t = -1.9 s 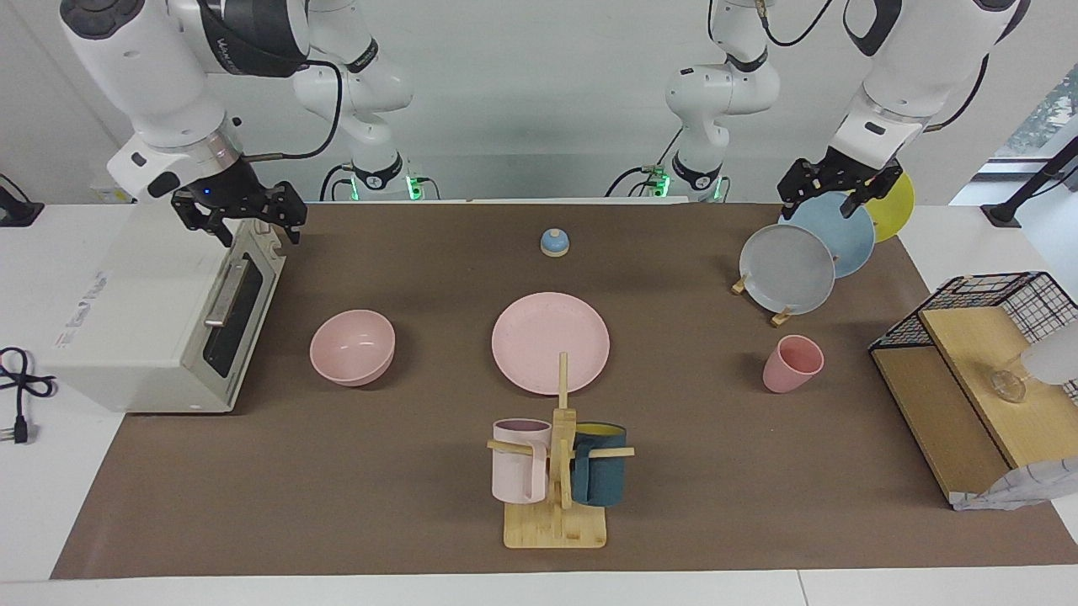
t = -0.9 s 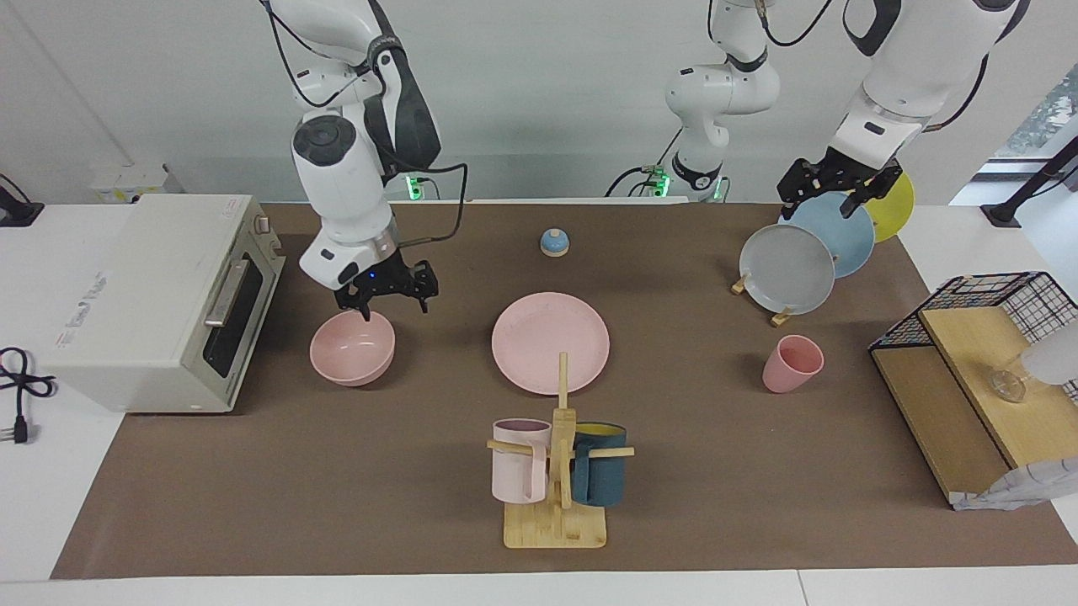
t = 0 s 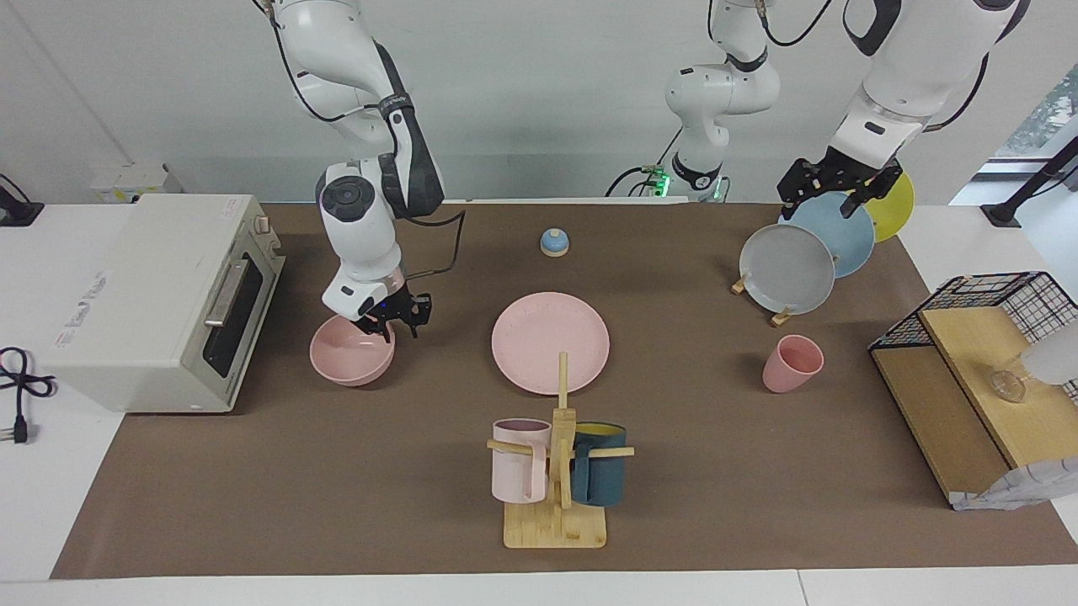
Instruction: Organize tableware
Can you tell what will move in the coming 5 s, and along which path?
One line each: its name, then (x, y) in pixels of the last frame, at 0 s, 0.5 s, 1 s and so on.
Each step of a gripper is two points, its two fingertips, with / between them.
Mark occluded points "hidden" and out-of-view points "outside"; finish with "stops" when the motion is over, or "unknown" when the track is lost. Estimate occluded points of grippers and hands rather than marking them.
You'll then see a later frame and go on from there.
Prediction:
pink bowl: (352, 347) (352, 347) (352, 347) (443, 307) (518, 306) (541, 322) (547, 320) stops
pink cup: (792, 364) (792, 364) (792, 364) (792, 364) (792, 364) (792, 364) (792, 364) (792, 364) (784, 328) (717, 294) (591, 285)
robot's left gripper: (789, 216)/(844, 214) (790, 218)/(845, 215) (792, 220)/(847, 217) (793, 231)/(848, 229) (772, 348)/(820, 345) (762, 360)/(809, 357) (759, 366)/(792, 362) (776, 367)/(778, 366) (787, 352)/(789, 352) (697, 290)/(699, 289) (562, 290)/(564, 289)
robot's right gripper: (388, 340)/(414, 335) (392, 341)/(396, 340) (392, 340)/(394, 339) (458, 306)/(460, 305) (579, 304)/(581, 303) (575, 324)/(577, 324) (581, 322)/(583, 322) (581, 318)/(596, 318) (526, 323)/(576, 324) (307, 253)/(370, 248) (264, 268)/(325, 259)

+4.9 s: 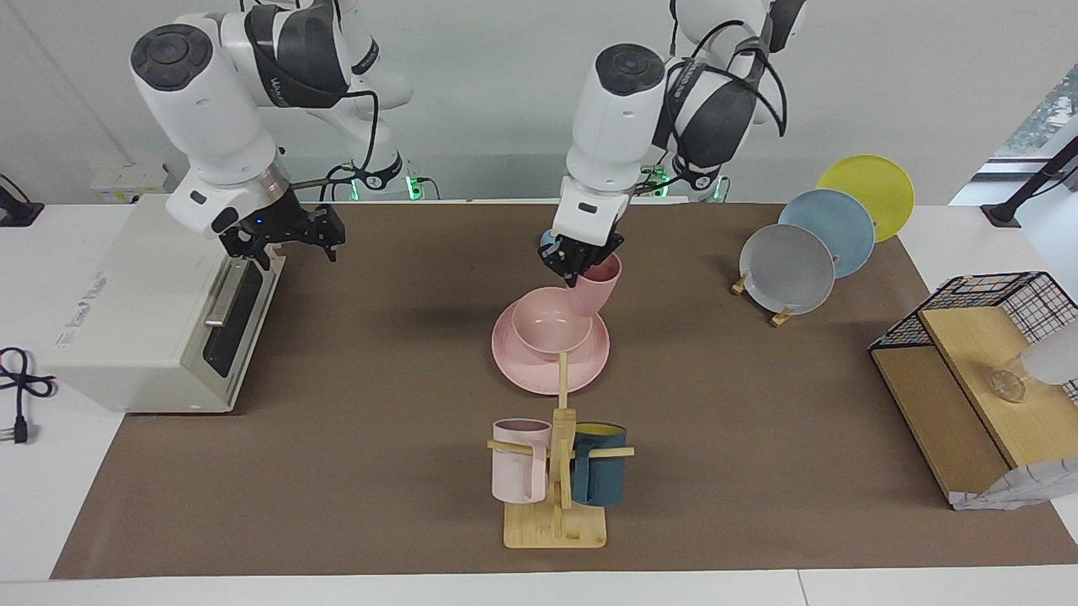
pink cup: (595, 283) (574, 298) (558, 311) stops
robot's left gripper: (573, 285)/(576, 284) (537, 310)/(539, 309) (537, 321)/(539, 320) (535, 328)/(537, 327) (531, 335)/(551, 326) (588, 311)/(632, 290) (728, 230)/(776, 214) (796, 228)/(848, 221) (788, 244)/(839, 238) (795, 235)/(847, 230) (795, 239)/(848, 233)
robot's right gripper: (270, 264)/(331, 257) (256, 267)/(317, 258) (253, 266)/(313, 258) (249, 264)/(308, 256) (248, 262)/(307, 255) (243, 261)/(303, 255) (247, 261)/(306, 255) (243, 248)/(303, 244) (233, 245)/(294, 245) stops

